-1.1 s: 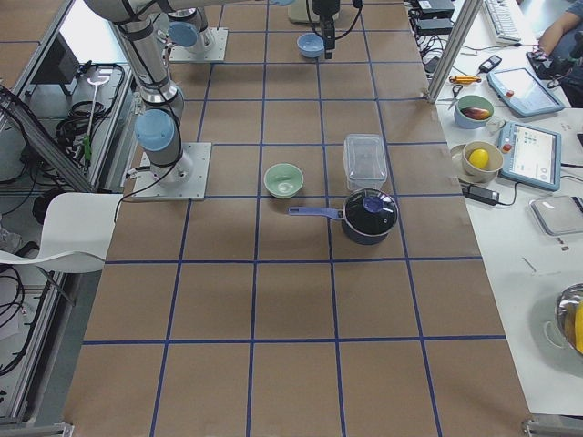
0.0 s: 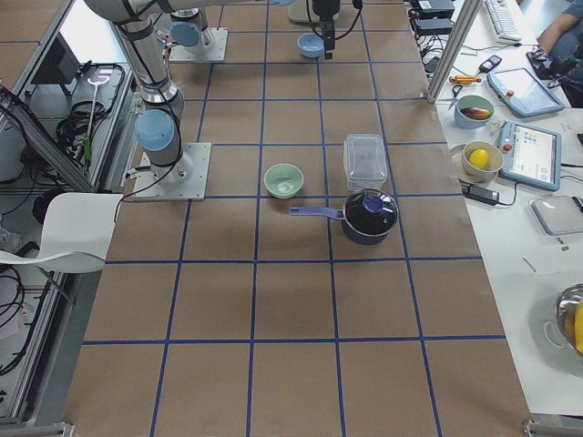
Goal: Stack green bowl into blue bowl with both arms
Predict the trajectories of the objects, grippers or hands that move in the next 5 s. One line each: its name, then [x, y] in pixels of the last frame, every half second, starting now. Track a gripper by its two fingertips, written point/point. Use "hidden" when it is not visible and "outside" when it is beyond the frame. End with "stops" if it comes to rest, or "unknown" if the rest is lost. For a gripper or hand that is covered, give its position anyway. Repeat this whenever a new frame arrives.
blue bowl: [311, 45] [311, 45] [310, 48] [310, 59] [309, 70] [309, 78] hidden hidden [312, 89] stops
green bowl: [283, 180] [283, 180] [283, 180] [283, 180] [283, 180] [283, 180] [283, 180] [283, 180] [283, 180] [286, 173] [292, 155]
left gripper: outside outside [308, 58]/[308, 53] [309, 69]/[309, 65] [309, 80]/[309, 76] [313, 86]/[312, 82] [323, 79]/[322, 74] [330, 75]/[328, 69] outside outside outside
right gripper: [329, 59]/[328, 55] [329, 59]/[328, 55] [329, 60]/[328, 55] [328, 62]/[328, 57] [328, 63]/[327, 59] [323, 82]/[323, 77] [307, 142]/[309, 137] [294, 186]/[297, 179] [287, 202]/[289, 193] [287, 198]/[289, 191] [292, 177]/[294, 173]

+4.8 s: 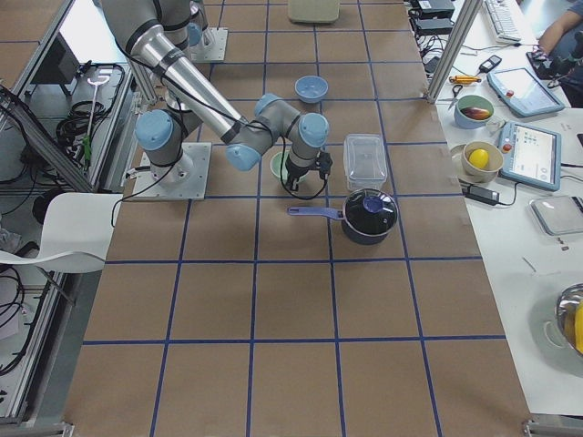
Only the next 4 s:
green bowl: [289, 167] [300, 128] [309, 94] [314, 78] [312, 86] stops
right gripper: [290, 189]/[291, 185] [298, 149]/[300, 145] [306, 113]/[308, 109] [312, 92]/[314, 88] [313, 96]/[315, 92] [322, 84]/[324, 80] [325, 75]/[326, 71] [321, 74]/[322, 69] [319, 77]/[320, 72]

